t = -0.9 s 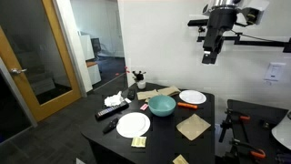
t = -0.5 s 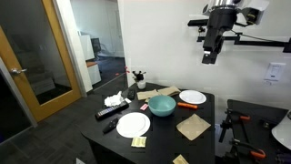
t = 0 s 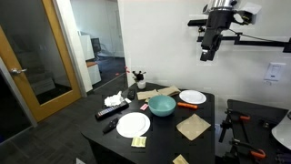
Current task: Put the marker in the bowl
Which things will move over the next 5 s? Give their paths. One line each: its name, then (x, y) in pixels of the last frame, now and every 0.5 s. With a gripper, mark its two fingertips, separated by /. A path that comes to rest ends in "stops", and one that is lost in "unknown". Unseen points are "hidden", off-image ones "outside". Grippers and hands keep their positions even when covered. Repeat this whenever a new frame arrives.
gripper: (208, 60)/(203, 61) (206, 57)/(202, 58) (204, 62)/(201, 67) (200, 73)/(198, 79) (198, 82)/(198, 89) (200, 89)/(201, 97) (199, 93)/(199, 101) (194, 95)/(192, 103) (190, 98)/(188, 106) (190, 99)/(187, 107) (189, 103)/(188, 107)

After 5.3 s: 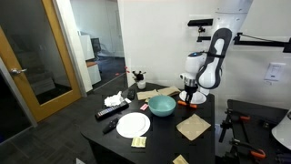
orange marker: (187, 104) (180, 92) (173, 83) (169, 83) (171, 88) (172, 94) (169, 97) (165, 96) (162, 101) (160, 108) (160, 108)
gripper: (188, 104)/(188, 106) (181, 92)/(180, 93) (174, 82)/(173, 83) (170, 84)/(168, 85) (172, 89)/(169, 90) (174, 95)/(172, 97) (170, 97)/(168, 98) (166, 96)/(164, 97) (165, 94)/(159, 97) (165, 85)/(154, 88) (167, 74)/(155, 78)

